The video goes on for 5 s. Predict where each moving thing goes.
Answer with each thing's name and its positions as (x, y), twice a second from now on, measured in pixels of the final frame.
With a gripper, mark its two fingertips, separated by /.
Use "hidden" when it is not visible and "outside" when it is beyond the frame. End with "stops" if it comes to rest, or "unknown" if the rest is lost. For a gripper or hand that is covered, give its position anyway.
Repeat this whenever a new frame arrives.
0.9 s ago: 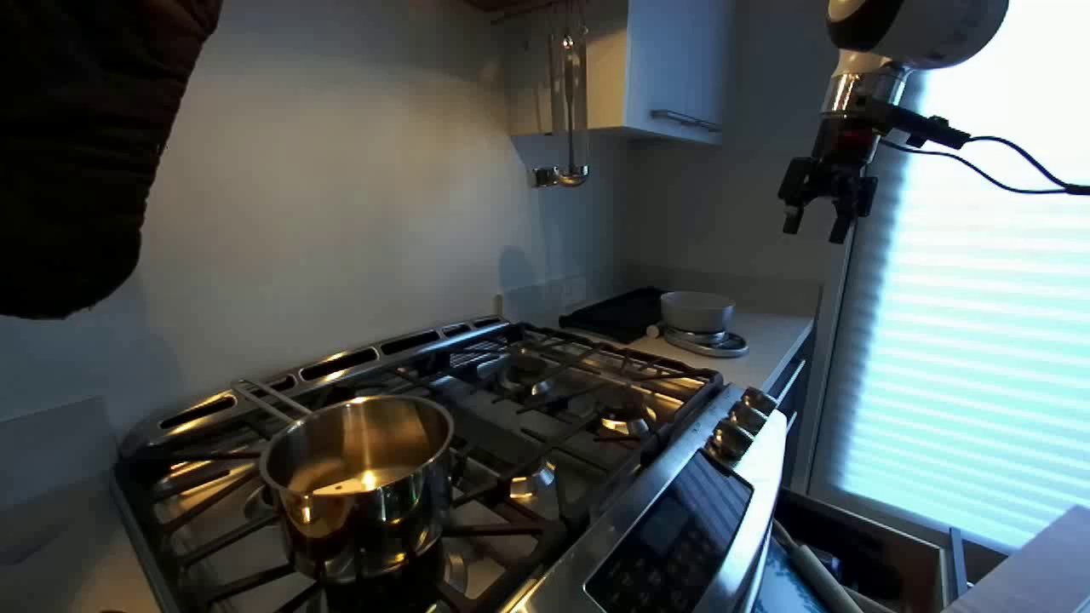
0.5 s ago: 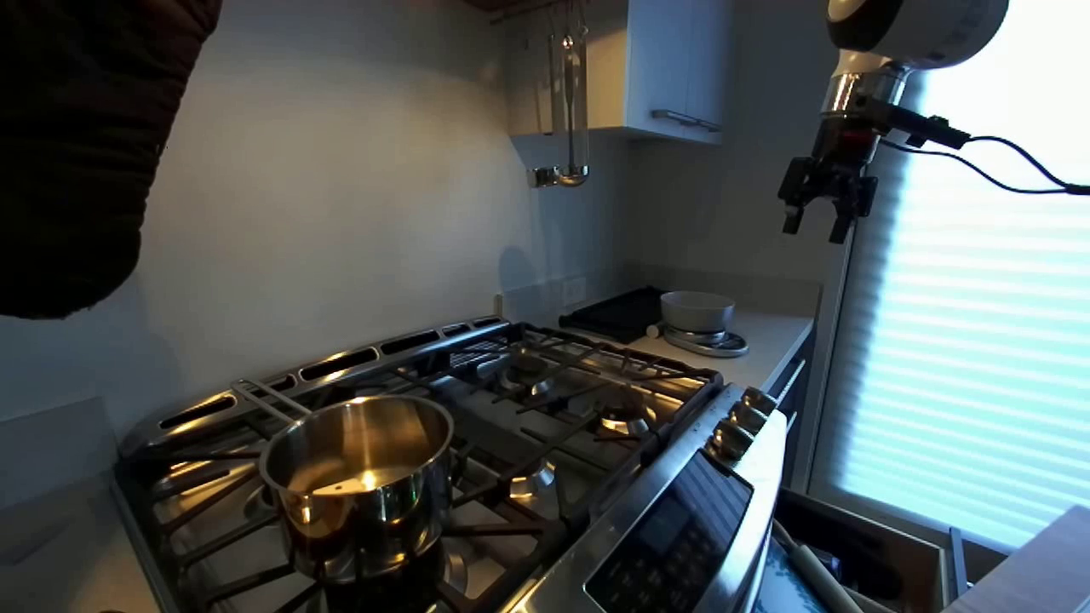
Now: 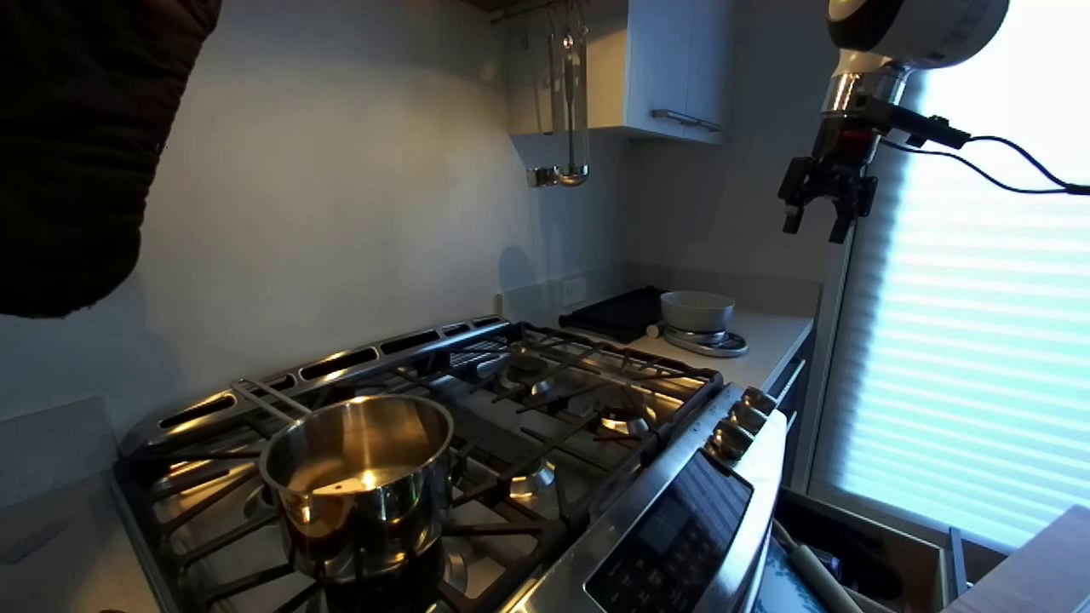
gripper: (833, 244)/(791, 236) (794, 253)/(754, 251) (767, 290)/(728, 296) (755, 310)/(726, 316) (734, 323)/(727, 325) (727, 329)/(727, 329) (729, 333)/(729, 334) (727, 334)/(727, 334) (726, 339)/(726, 339) (722, 342)/(722, 342) (719, 345)/(719, 345)

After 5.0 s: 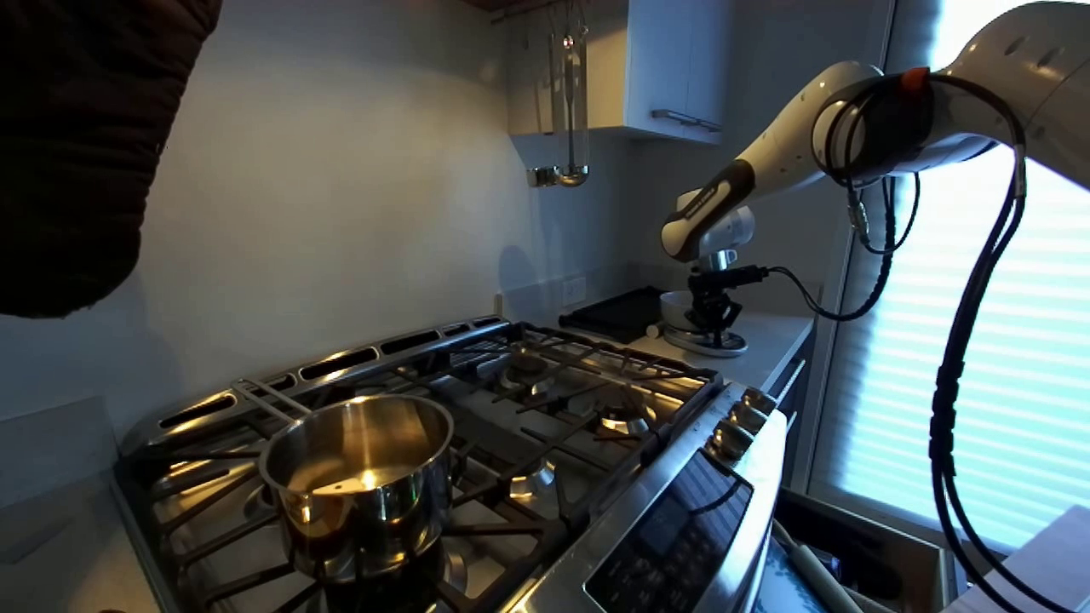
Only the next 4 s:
gripper: (719, 345)/(719, 345) (719, 345)/(718, 345) (719, 345)/(718, 345) (719, 345)/(718, 345) (719, 345)/(719, 345) (720, 344)/(720, 344) (727, 339)/(726, 339) (737, 310)/(735, 311) (762, 275)/(737, 278)

